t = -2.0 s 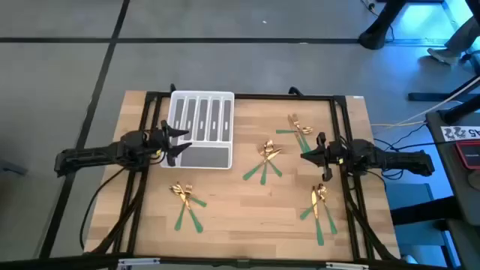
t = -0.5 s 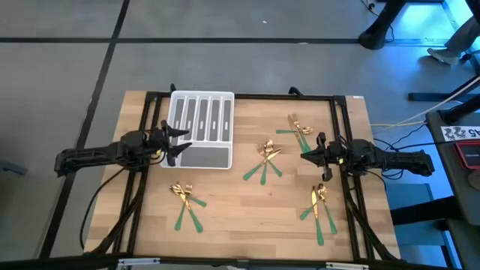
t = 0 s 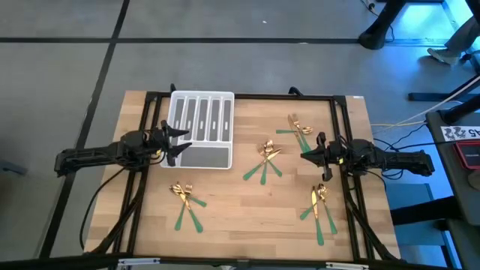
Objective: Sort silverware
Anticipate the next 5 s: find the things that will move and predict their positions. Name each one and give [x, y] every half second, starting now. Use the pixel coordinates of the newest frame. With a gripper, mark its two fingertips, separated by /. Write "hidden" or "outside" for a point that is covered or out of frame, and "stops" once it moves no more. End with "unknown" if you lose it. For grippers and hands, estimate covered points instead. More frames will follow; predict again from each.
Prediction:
robot's left gripper: [189, 132]/[191, 143] [189, 132]/[191, 143] [189, 132]/[191, 143] [189, 132]/[191, 143] [189, 132]/[191, 143] [182, 125]/[181, 135] [200, 133]/[201, 143] [205, 133]/[205, 139] [220, 152]/[221, 153] [206, 185]/[206, 185] [184, 215]/[184, 215]
robot's right gripper: [301, 156]/[301, 155] [304, 143]/[304, 143] [301, 147]/[301, 147] stops

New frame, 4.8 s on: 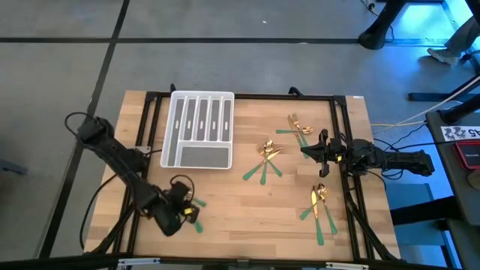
gold knife with green handle: [189, 208] [189, 208] [188, 207] [187, 206] [186, 205] [185, 208] [184, 210] [182, 212] [183, 212] [183, 213] [181, 218]
robot's left gripper: [194, 206]/[194, 206] [177, 212]/[182, 215] [183, 205]/[191, 210] [183, 206]/[186, 208] [183, 207]/[186, 208] [178, 210]/[184, 213] [171, 214]/[175, 217] [176, 209]/[180, 211] [180, 204]/[183, 206] [180, 202]/[182, 203] [179, 209]/[179, 209]

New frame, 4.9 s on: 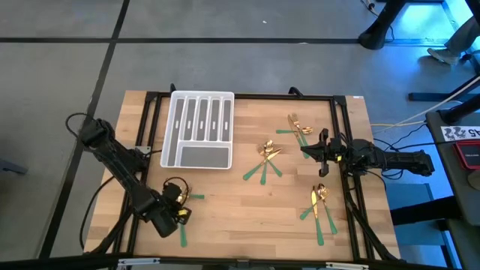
gold fork with green handle: [181, 205] [184, 177] [188, 150] [191, 127] [196, 124] [200, 120] stops
gold spoon with green handle: [184, 195] [173, 192] [163, 189] [155, 187] [155, 187] [155, 187] [155, 187] [155, 187] hidden hidden hidden
robot's left gripper: [180, 208]/[180, 208] [181, 206]/[181, 206] [191, 166]/[191, 166] [198, 115]/[198, 115] [204, 114]/[204, 114] [203, 116]/[205, 116] [202, 117]/[208, 119] [201, 174]/[203, 176] [168, 184]/[172, 186] [155, 188]/[163, 190] [156, 186]/[160, 187]

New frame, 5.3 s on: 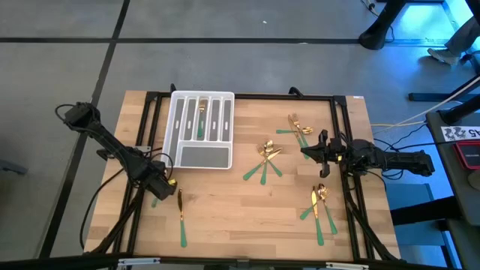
gold spoon with green handle: [158, 187] [179, 184] [202, 143] [210, 113] [213, 120] stops
robot's left gripper: [161, 189]/[161, 189] [176, 198]/[176, 198] [208, 133]/[208, 133] [215, 115]/[215, 115] [214, 119]/[216, 120] [217, 121]/[222, 125] [225, 163]/[228, 169] [189, 190]/[192, 193] [199, 195]/[203, 196] [192, 224]/[192, 224] [184, 225]/[189, 227]

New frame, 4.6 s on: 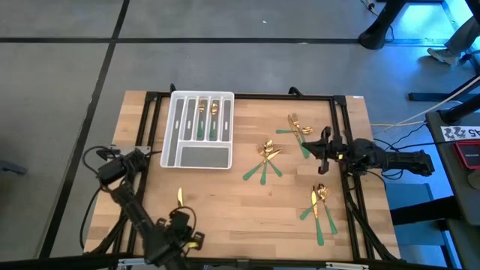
gold knife with green handle: [181, 218] [184, 215] [187, 213] [191, 210] [201, 205] [204, 202] [203, 202] [204, 203] stops
robot's left gripper: [189, 226]/[190, 226] [184, 221]/[188, 223] [181, 214]/[188, 217] [198, 206]/[199, 207] [207, 201]/[207, 201] [207, 198]/[210, 201] [201, 201]/[209, 208] [203, 205]/[205, 207] stops

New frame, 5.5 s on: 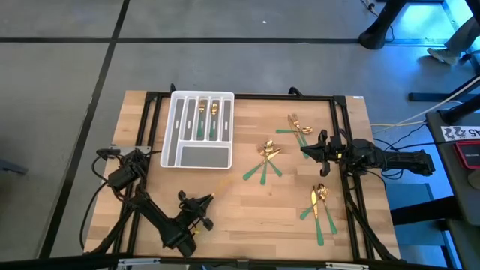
gold knife with green handle: [212, 196] [200, 163] [188, 130] [188, 122] stops
robot's left gripper: [212, 195]/[213, 196] [199, 161]/[200, 162] [186, 124]/[187, 124] [187, 117]/[188, 117] [186, 116]/[188, 116] [187, 112]/[194, 113] [211, 110]/[217, 114] [229, 128]/[234, 135] [235, 130]/[240, 136] [237, 152]/[240, 159] [232, 158]/[236, 165]
robot's right gripper: [301, 149]/[301, 149] [301, 149]/[301, 149] [301, 149]/[301, 149] [301, 149]/[301, 149] [301, 149]/[301, 149] [300, 150]/[300, 149] [303, 157]/[303, 157] [293, 151]/[293, 147] [278, 154]/[281, 144] [268, 161]/[273, 155] [261, 167]/[265, 165]

